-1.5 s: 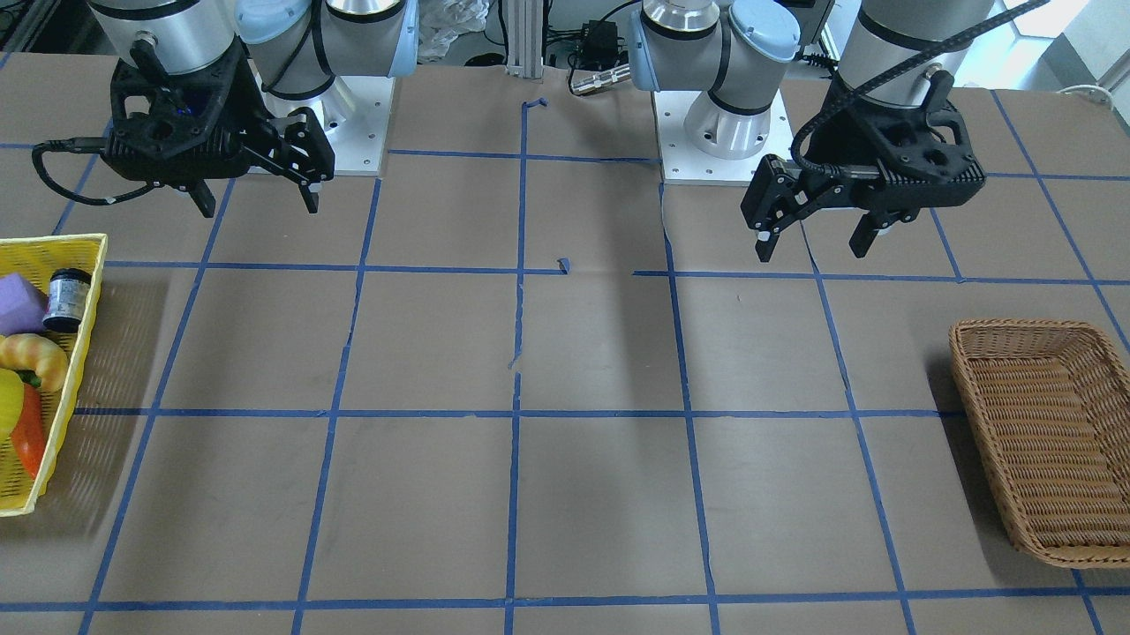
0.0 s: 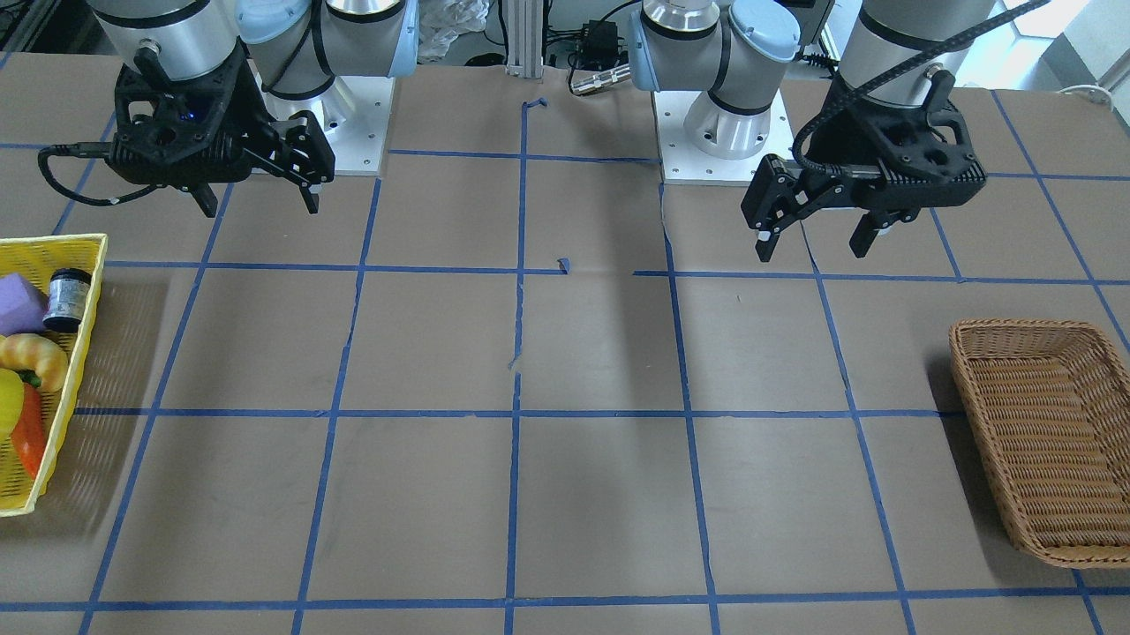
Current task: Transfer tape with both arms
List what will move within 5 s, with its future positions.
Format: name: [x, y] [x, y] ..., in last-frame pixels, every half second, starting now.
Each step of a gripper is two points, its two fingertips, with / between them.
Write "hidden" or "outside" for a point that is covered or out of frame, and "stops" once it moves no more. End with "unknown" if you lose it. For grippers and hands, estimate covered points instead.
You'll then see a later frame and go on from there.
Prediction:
robot's right gripper: [311, 208]/[217, 211] [311, 208]/[217, 211] [311, 208]/[217, 211] [309, 209]/[215, 211] [305, 208]/[210, 209] [307, 208]/[212, 210] [309, 208]/[215, 210] [307, 208]/[213, 210] [306, 208]/[211, 210] [212, 232]/[110, 236] [11, 301]/outside

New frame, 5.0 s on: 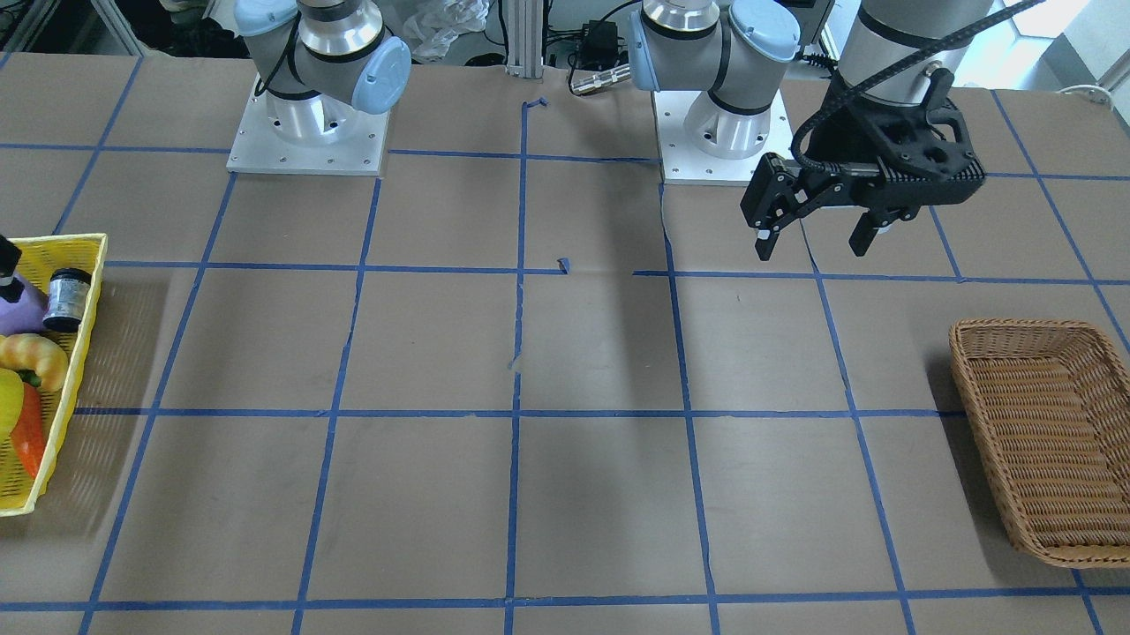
yellow tape roll: [4, 404] [4, 404] [4, 404] [3, 401] [13, 399] [105, 399] [196, 399] [305, 403] [423, 409] [497, 413] [507, 412]
robot's right gripper: [15, 299]/outside outside [5, 403]/outside [25, 410]/outside outside outside [170, 396]/[152, 393] [407, 427]/[392, 420] [516, 435]/[502, 428] [539, 434]/[526, 427] [556, 425]/[534, 415]

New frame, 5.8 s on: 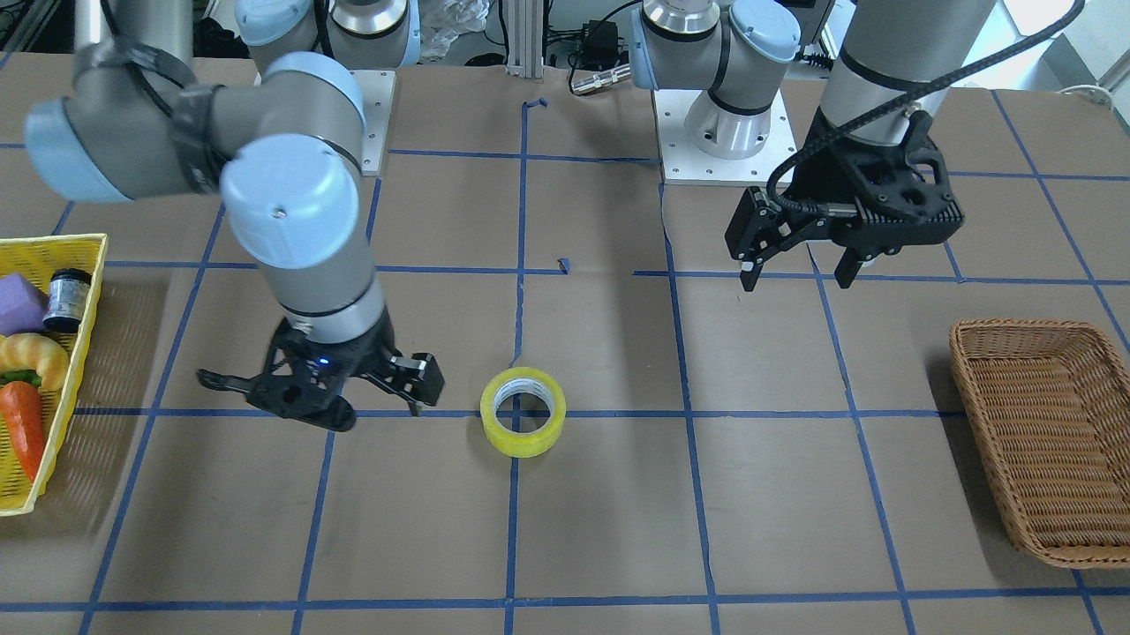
yellow tape roll: [523, 411] [523, 411] [523, 411] [523, 411] [517, 413] [568, 426] [672, 442] [825, 438] [977, 434] [1064, 435] [1057, 443]
robot's left gripper: [832, 282]/[746, 286] [704, 350]/[624, 348] [612, 416]/[546, 411] [584, 429]/[527, 425] [565, 423]/[528, 421] [565, 429]/[550, 428] [740, 447]/[721, 447] [1019, 432]/[1000, 430] [1121, 432]/[1103, 429] [1104, 449]/[1088, 445] [1115, 455]/[1073, 447]
robot's right gripper: [416, 407]/[340, 387] [305, 299]/[220, 288] [304, 242]/[217, 233] [314, 230]/[229, 223] [324, 219]/[240, 214] [324, 214]/[240, 212] [320, 214]/[234, 212] stops

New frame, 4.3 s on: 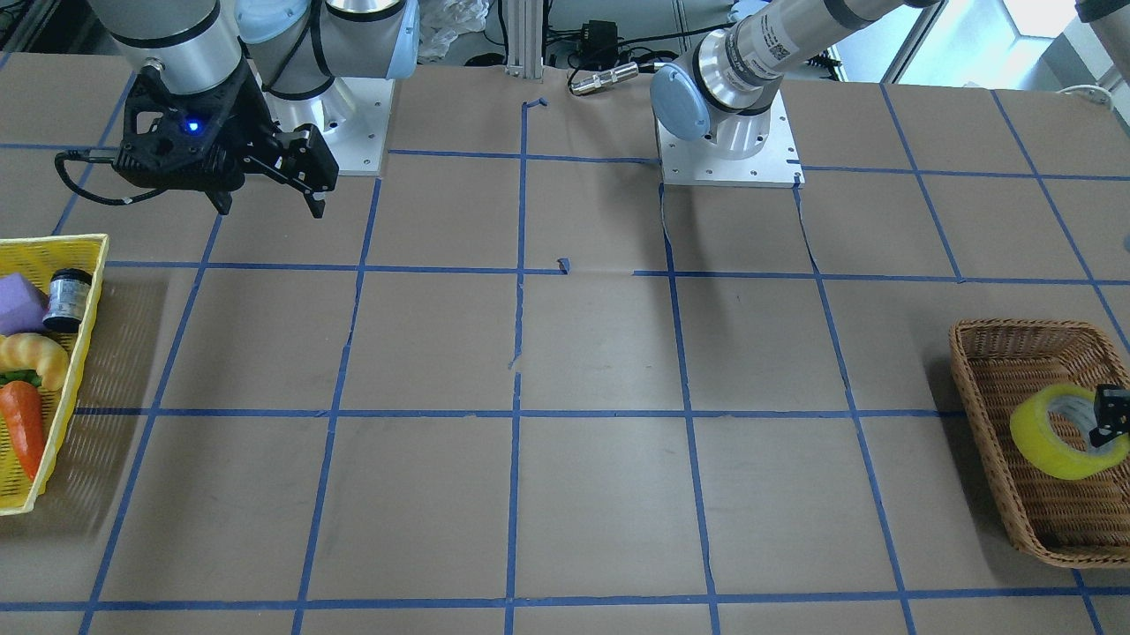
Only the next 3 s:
yellow tape roll: [1066, 432] [1060, 440] [1054, 448] stops
robot's left gripper: [1112, 444]/[1095, 440] [1107, 456]/[1086, 451] [1097, 450]/[1031, 441] [960, 406]/[883, 405] [838, 298]/[749, 297] [824, 231]/[739, 231] [830, 233]/[744, 234]

